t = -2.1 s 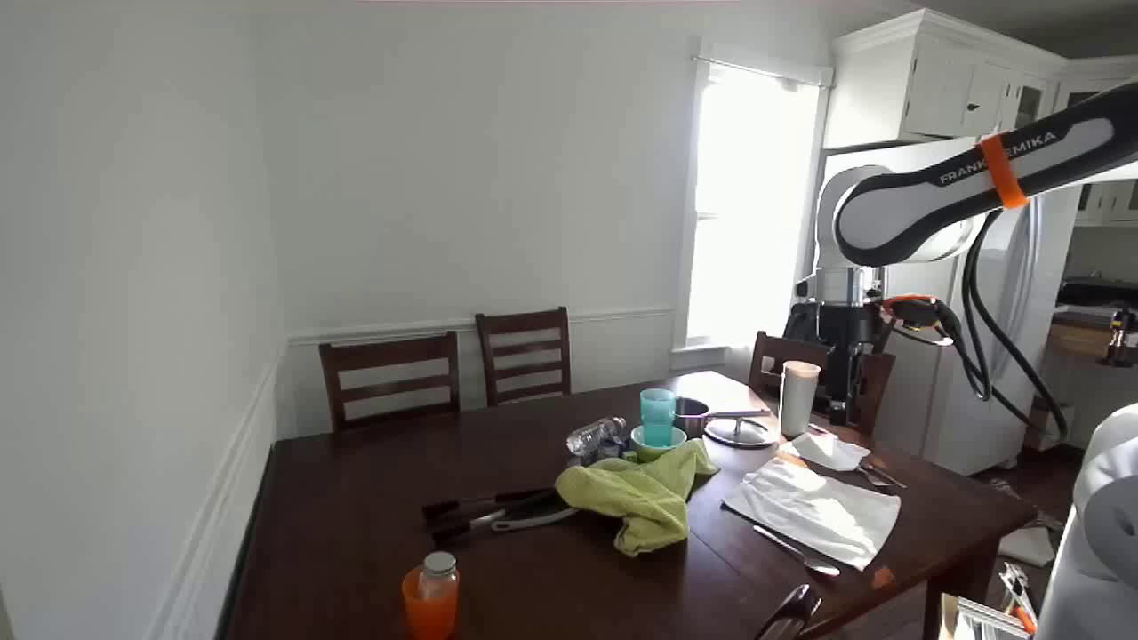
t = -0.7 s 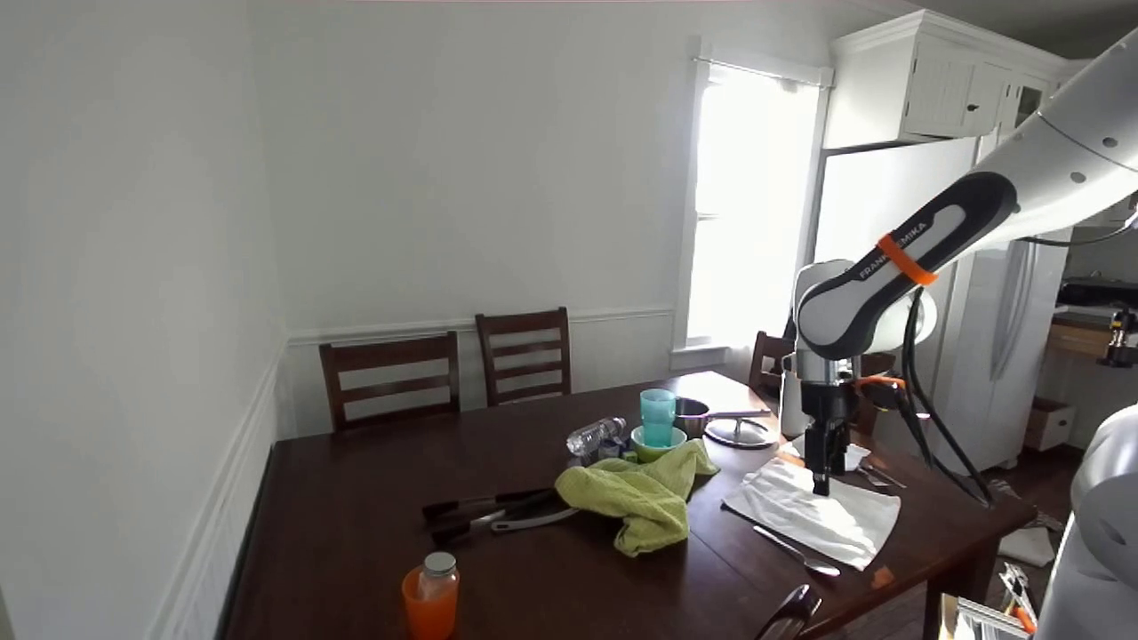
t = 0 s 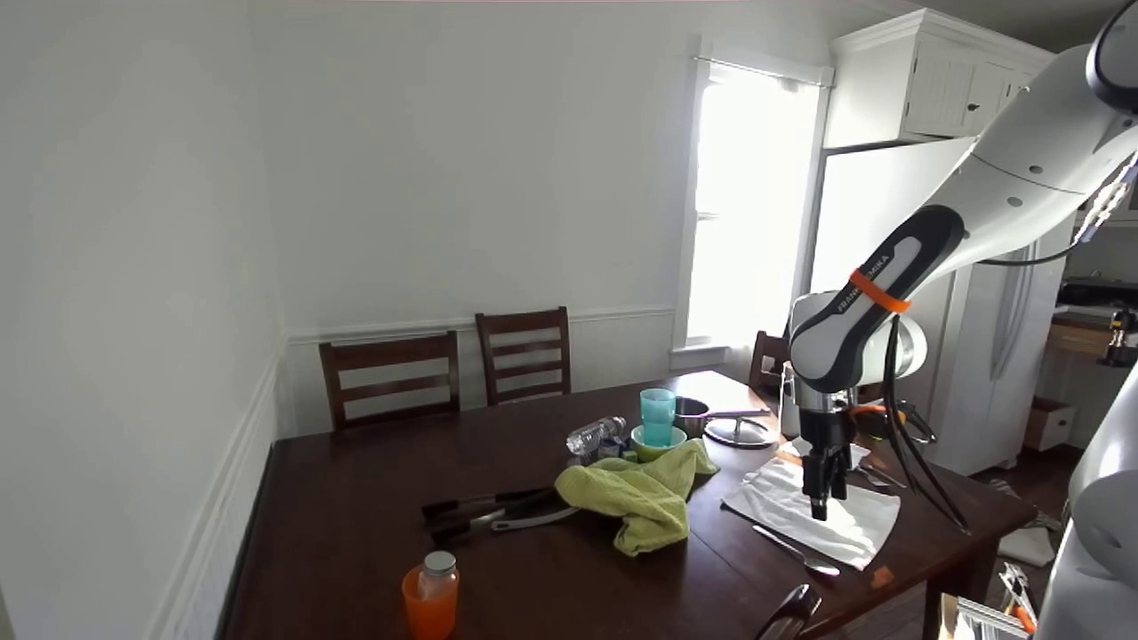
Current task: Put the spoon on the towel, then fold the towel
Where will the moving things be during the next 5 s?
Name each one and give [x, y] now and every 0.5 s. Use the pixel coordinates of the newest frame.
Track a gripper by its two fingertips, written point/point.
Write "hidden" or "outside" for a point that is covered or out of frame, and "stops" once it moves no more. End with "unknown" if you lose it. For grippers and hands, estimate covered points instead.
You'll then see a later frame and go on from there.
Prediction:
gripper: [837, 498]/[819, 517] [838, 501]/[820, 521] [835, 516]/[816, 537] [824, 525]/[801, 546] [823, 529]/[799, 550] [822, 535]/[799, 556] [812, 548]/[786, 568] stops

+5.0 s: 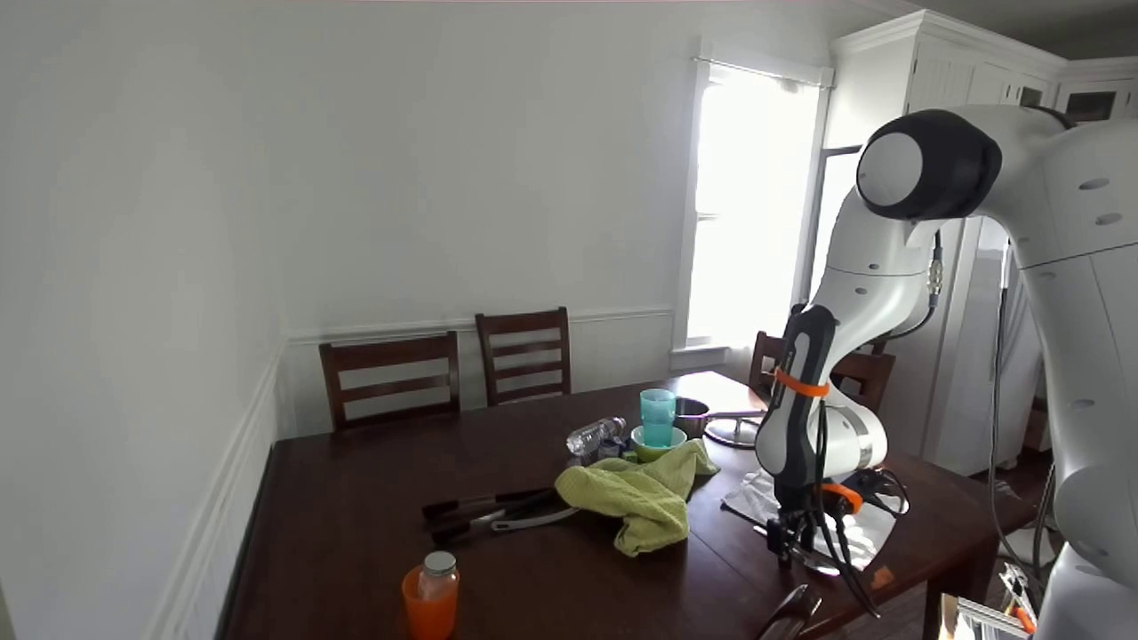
metal spoon: [797, 551] [798, 550] [802, 536] [809, 511] [815, 504] [822, 499] stops
gripper: [804, 549]/[783, 566] [799, 551]/[792, 557] [794, 544]/[792, 546] [812, 512]/[810, 513] [815, 505]/[813, 507] [823, 500]/[821, 502] [829, 499]/[827, 501] [827, 507]/[825, 508] [826, 504]/[820, 509] [832, 471]/[813, 487] [806, 466]/[776, 483]

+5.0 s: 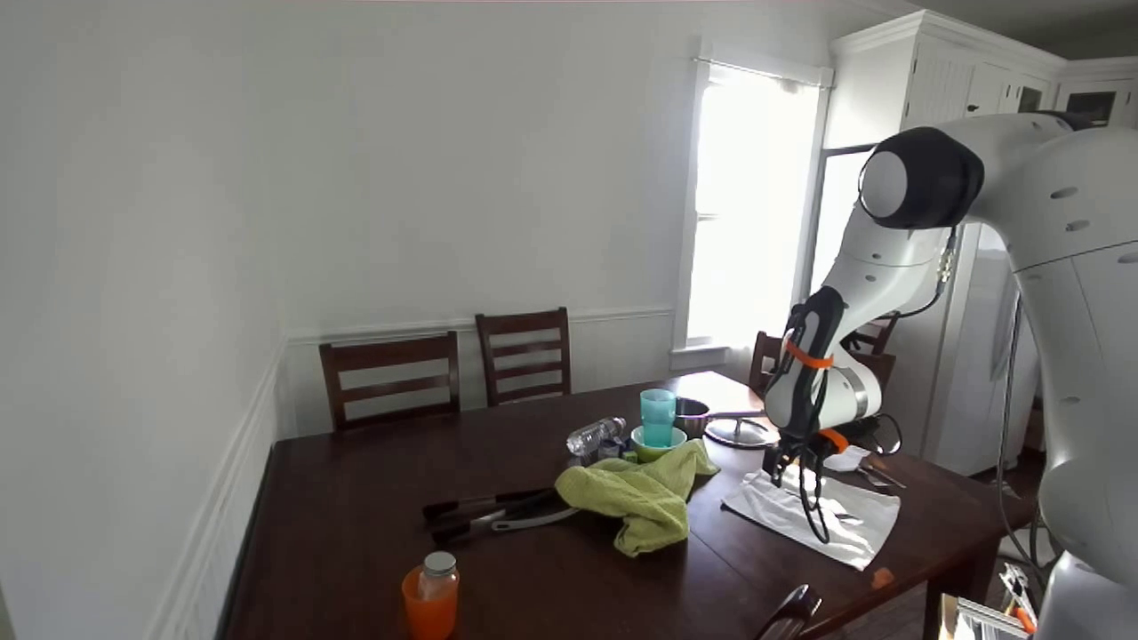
white towel: [813, 510] [813, 510] [813, 510] [817, 509] [824, 506] [832, 503] stops
gripper: [806, 466]/[776, 483] [778, 482]/[744, 495] [764, 499]/[734, 508] [753, 503]/[741, 507] [763, 494]/[762, 494] [792, 467]/[790, 467] [814, 463]/[813, 464] [826, 463]/[815, 468] [838, 453]/[812, 467] [843, 485]/[814, 501] [858, 516]/[829, 532]

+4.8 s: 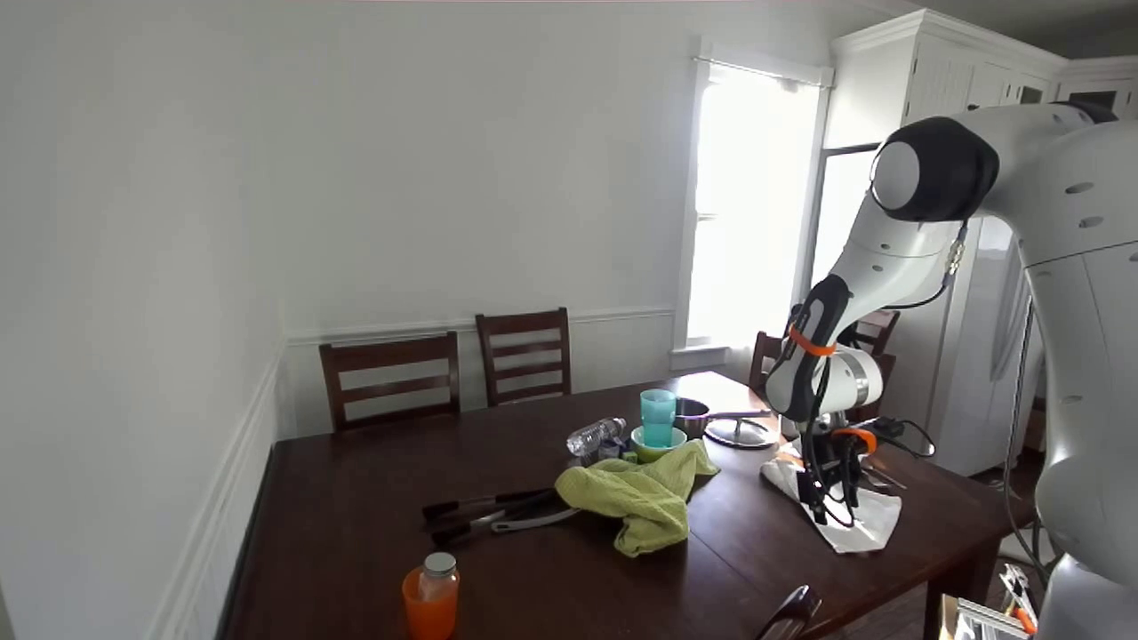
gripper: [851, 505]/[823, 522] [861, 531]/[832, 543] [847, 538]/[830, 546] [835, 542]/[829, 545] [840, 510]/[838, 511] [867, 487]/[860, 492] [896, 467]/[875, 484] [905, 468]/[879, 490] [897, 471]/[871, 492] stops

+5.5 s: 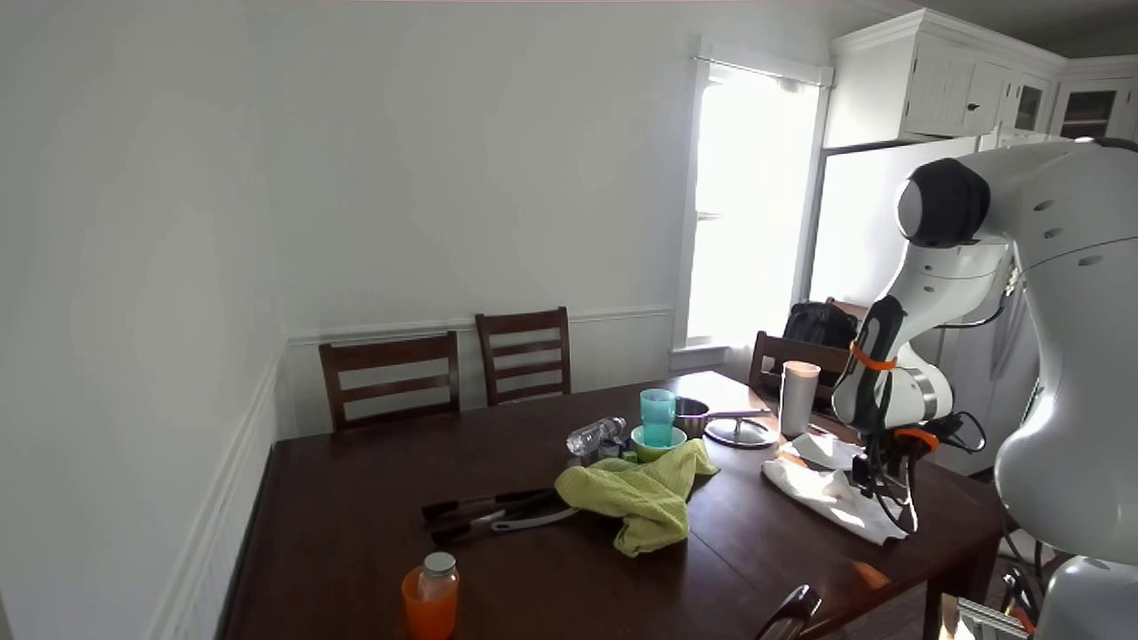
white towel: [836, 500] [836, 500] [836, 499] [837, 496] [831, 493] [825, 487] [799, 484] [777, 484] stops
gripper: [892, 476]/[867, 495] [907, 485]/[881, 504] [906, 500]/[885, 512] [892, 502]/[885, 505] [878, 491]/[875, 493] [858, 466]/[855, 467] [815, 461]/[813, 463] [775, 479]/[774, 481] [782, 486]/[778, 494] [796, 447]/[784, 462] [831, 410]/[813, 423]

